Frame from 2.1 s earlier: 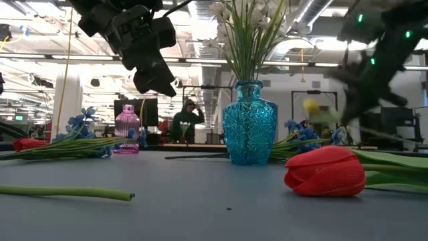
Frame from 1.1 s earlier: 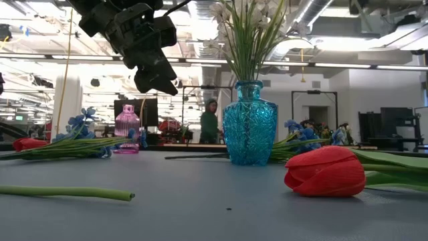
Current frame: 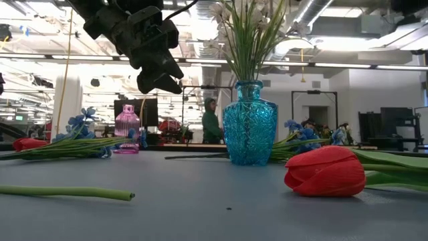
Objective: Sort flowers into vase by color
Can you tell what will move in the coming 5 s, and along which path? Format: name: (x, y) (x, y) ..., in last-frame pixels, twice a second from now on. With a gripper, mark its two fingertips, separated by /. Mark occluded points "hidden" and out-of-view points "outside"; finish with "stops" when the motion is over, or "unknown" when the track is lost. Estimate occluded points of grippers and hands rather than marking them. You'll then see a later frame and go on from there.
yellow tulip: hidden hidden (257, 8) (254, 15) (251, 23) (251, 27) (250, 31) (250, 34) (250, 37) (245, 39) (241, 40)
robot's left gripper: (180, 91)/(182, 77) (180, 91)/(182, 77) (180, 91)/(182, 77) (180, 91)/(181, 76) (180, 91)/(182, 76) (180, 91)/(182, 76) (181, 90)/(183, 76) (181, 90)/(182, 76) (173, 82)/(174, 59) (151, 41)/outside outside
robot's right gripper: outside outside outside outside (249, 22)/(249, 22) (246, 35)/(246, 38) (248, 24)/(247, 34) (271, 13)/(265, 34) outside/(315, 17) outside outside

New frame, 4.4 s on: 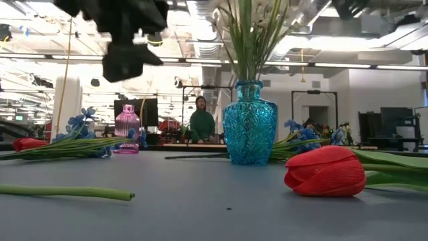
yellow tulip: (246, 39) (242, 40) (237, 42) stops
tulip with thick green stem: (47, 191) (47, 191) (47, 191) (47, 191) (47, 191) (36, 197) hidden hidden hidden hidden hidden
robot's left gripper: (159, 56)/(163, 21) outside outside outside outside outside outside (134, 3)/(134, 3) outside outside outside

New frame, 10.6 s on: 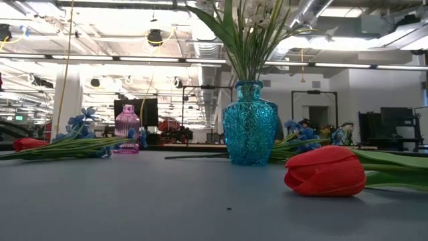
robot's left gripper: outside outside outside outside (196, 5)/(196, 5) (207, 22)/(207, 22) (223, 27)/(223, 27) (226, 22)/(226, 22) (223, 14)/(223, 14) (224, 26)/(224, 26) (225, 33)/(225, 33)

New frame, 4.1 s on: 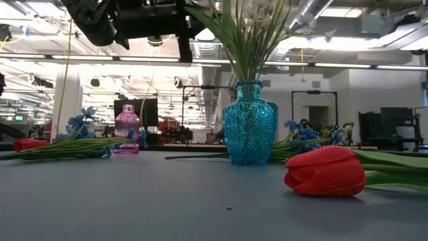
tulip with thick green stem: (221, 10) (222, 11) (224, 12) (226, 13) (227, 11) (230, 9) (232, 13) (233, 26) (235, 35) (237, 41) (237, 48)
robot's left gripper: (222, 14)/(222, 14) (224, 26)/(224, 26) (224, 34)/(224, 34) (225, 21)/(225, 21) (227, 15)/(227, 15) (229, 16)/(229, 16) (229, 21)/(229, 21) (229, 45)/(229, 45) (243, 41)/(243, 41) (240, 61)/(240, 61) (239, 64)/(240, 61)

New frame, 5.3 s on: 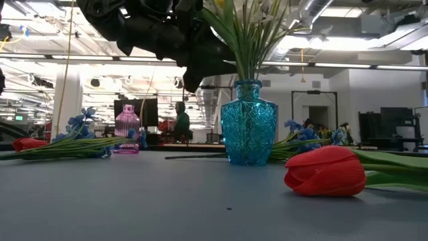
robot's left gripper: (237, 68)/(239, 58) (219, 53)/(219, 41) (166, 74)/(166, 65) (161, 90)/(158, 80) (155, 93)/(150, 84) (155, 93)/(149, 83) (169, 80)/(167, 70) (168, 63)/(166, 53) outside outside outside

